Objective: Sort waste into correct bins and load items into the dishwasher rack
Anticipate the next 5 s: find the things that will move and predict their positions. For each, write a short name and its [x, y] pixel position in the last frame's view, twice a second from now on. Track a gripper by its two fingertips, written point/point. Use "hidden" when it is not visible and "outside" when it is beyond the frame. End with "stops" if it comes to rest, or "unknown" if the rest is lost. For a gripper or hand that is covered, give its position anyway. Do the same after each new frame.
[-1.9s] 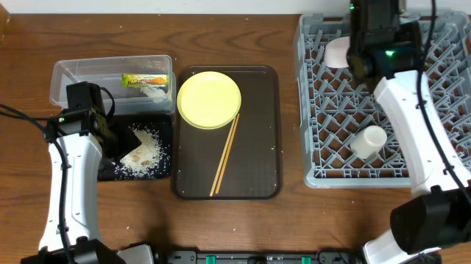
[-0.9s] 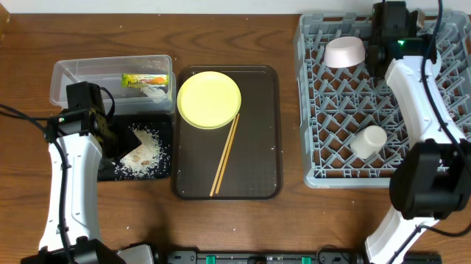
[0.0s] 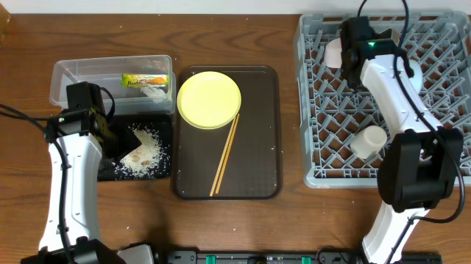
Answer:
light blue bowl: [407, 77] hidden [380, 92] [380, 92] [380, 92] [380, 92] [380, 92] hidden hidden [380, 92] [380, 92]
yellow plate: [209, 100] [209, 100] [209, 100] [209, 100] [209, 100] [207, 99] [220, 89] [280, 50] [340, 31] [332, 44] [322, 52]
robot's right gripper: [409, 74]/[412, 73] [373, 85]/[386, 82] [332, 66]/[358, 65] [248, 92]/[268, 87] [230, 103]/[247, 100] [235, 97]/[237, 97] [252, 78]/[252, 78] [316, 22]/[316, 22] [370, 20]/[370, 20] [356, 32]/[356, 32] [317, 42]/[337, 36]

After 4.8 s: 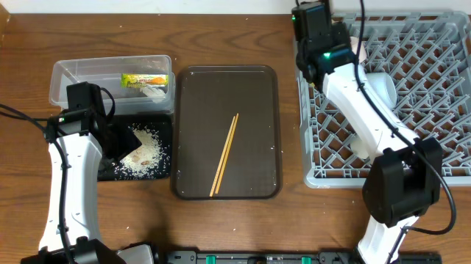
wooden chopstick: [227, 153] [227, 153] [227, 153] [227, 153] [227, 153] [227, 153] [235, 155] [243, 155] [256, 144] [294, 120] [318, 116]
robot's right gripper: [329, 34]/[342, 31] [294, 51]/[316, 45] [230, 128]/[249, 122] [222, 157]/[238, 153] [226, 156]/[242, 153] [225, 155]/[241, 152] [227, 158]/[242, 155] [242, 156]/[245, 155] [255, 152]/[255, 152] [296, 108]/[296, 108] [322, 119]/[322, 119]

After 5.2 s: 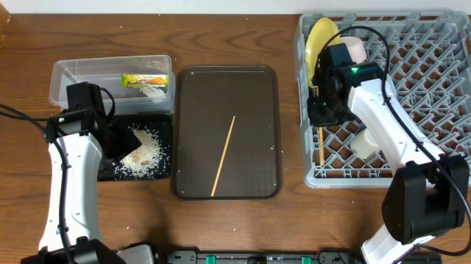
wooden chopstick: [223, 156] [223, 156] [223, 156] [224, 156] [228, 155] [226, 155] [228, 155] [229, 155] [252, 134] [300, 116] [321, 126]
robot's right gripper: [317, 121]/[323, 120] [305, 100]/[318, 98] [237, 112]/[252, 108] [219, 156]/[231, 153] [236, 150]/[236, 150] [253, 113]/[262, 113] [217, 148]/[233, 144] [226, 155]/[231, 154] [250, 140]/[250, 140] [304, 108]/[304, 108] [320, 123]/[320, 123]

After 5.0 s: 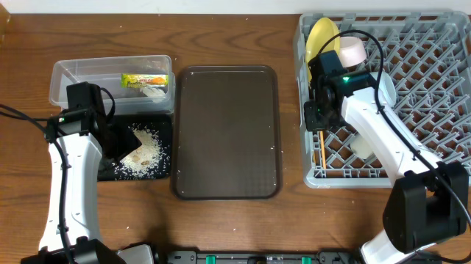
robot's left gripper: [111, 161]/[133, 145] [133, 149]/[158, 139] [147, 158]/[172, 152] [140, 155]/[168, 153] [132, 164]/[170, 162] stops
robot's right gripper: [320, 123]/[320, 123] [311, 119]/[324, 118] [326, 101]/[354, 104] [329, 117]/[369, 120] [352, 153]/[396, 158] [352, 171]/[396, 176] [358, 152]/[400, 157] [358, 142]/[399, 145] [345, 149]/[385, 149] stops

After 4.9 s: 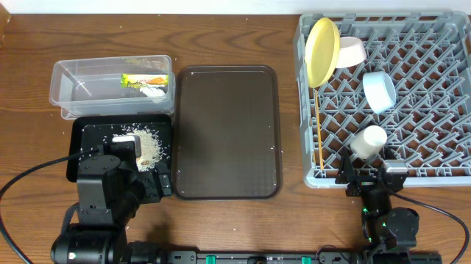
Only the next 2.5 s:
robot's left gripper: [131, 164]/[170, 162] [132, 161]/[171, 162] [130, 144]/[169, 145] [132, 151]/[169, 149] stops

